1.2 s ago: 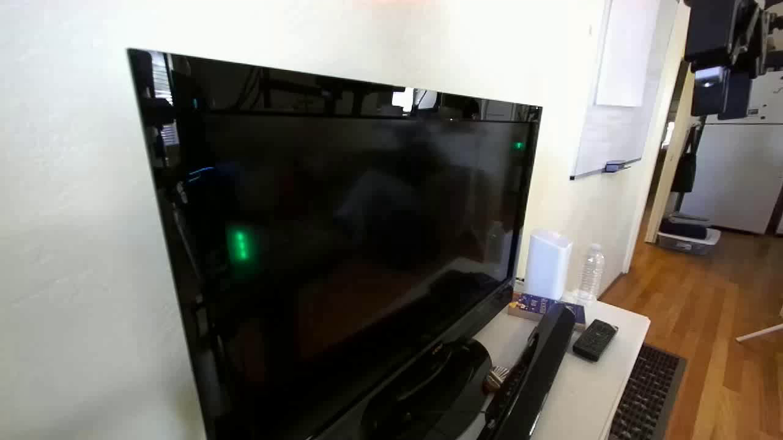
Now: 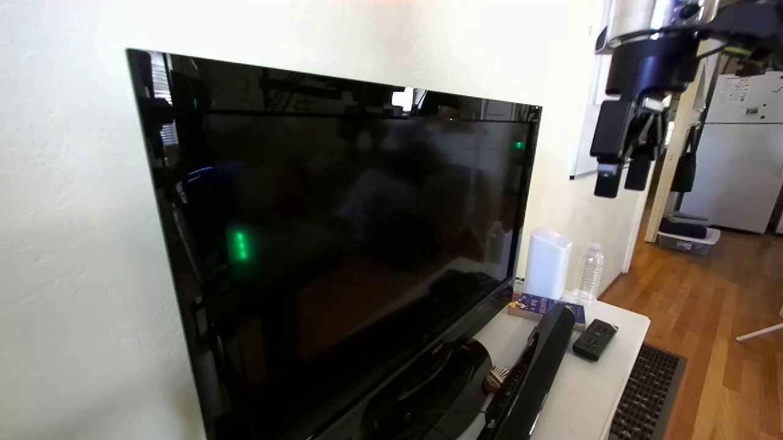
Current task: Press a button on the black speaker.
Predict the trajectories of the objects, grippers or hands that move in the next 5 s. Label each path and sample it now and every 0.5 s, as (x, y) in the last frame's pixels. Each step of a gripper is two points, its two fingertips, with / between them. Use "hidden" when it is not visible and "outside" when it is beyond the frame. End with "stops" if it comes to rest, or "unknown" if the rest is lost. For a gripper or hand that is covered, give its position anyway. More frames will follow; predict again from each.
gripper: (635, 188)/(607, 195) (588, 254)/(565, 265) (557, 307)/(546, 316) (540, 334)/(538, 336) (533, 340)/(533, 340) (511, 361)/(511, 361) (501, 366)/(501, 366) (505, 372)/(504, 372) (507, 375)/(507, 375) (511, 377)/(511, 377) (486, 370)/(485, 370)

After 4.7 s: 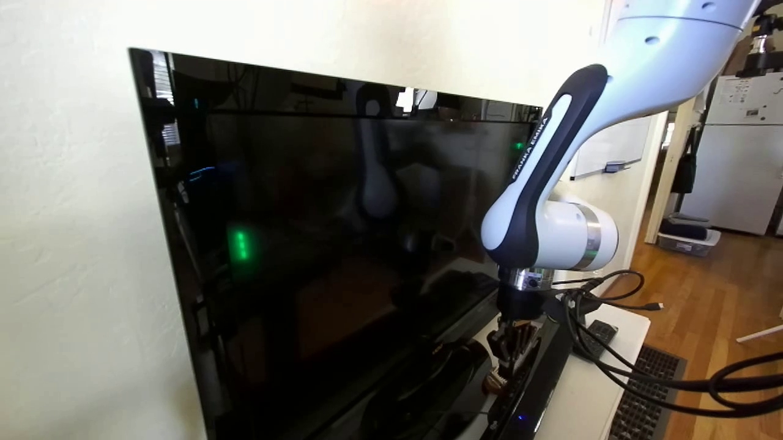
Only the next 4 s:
gripper: (506, 376)/(505, 376) (483, 369)/(482, 369) (498, 372)/(497, 372) (508, 381)/(507, 381) (510, 382)/(509, 383) (510, 383)/(510, 383) (502, 379)/(501, 379) (514, 337)/(502, 343) (555, 267)/(531, 270)

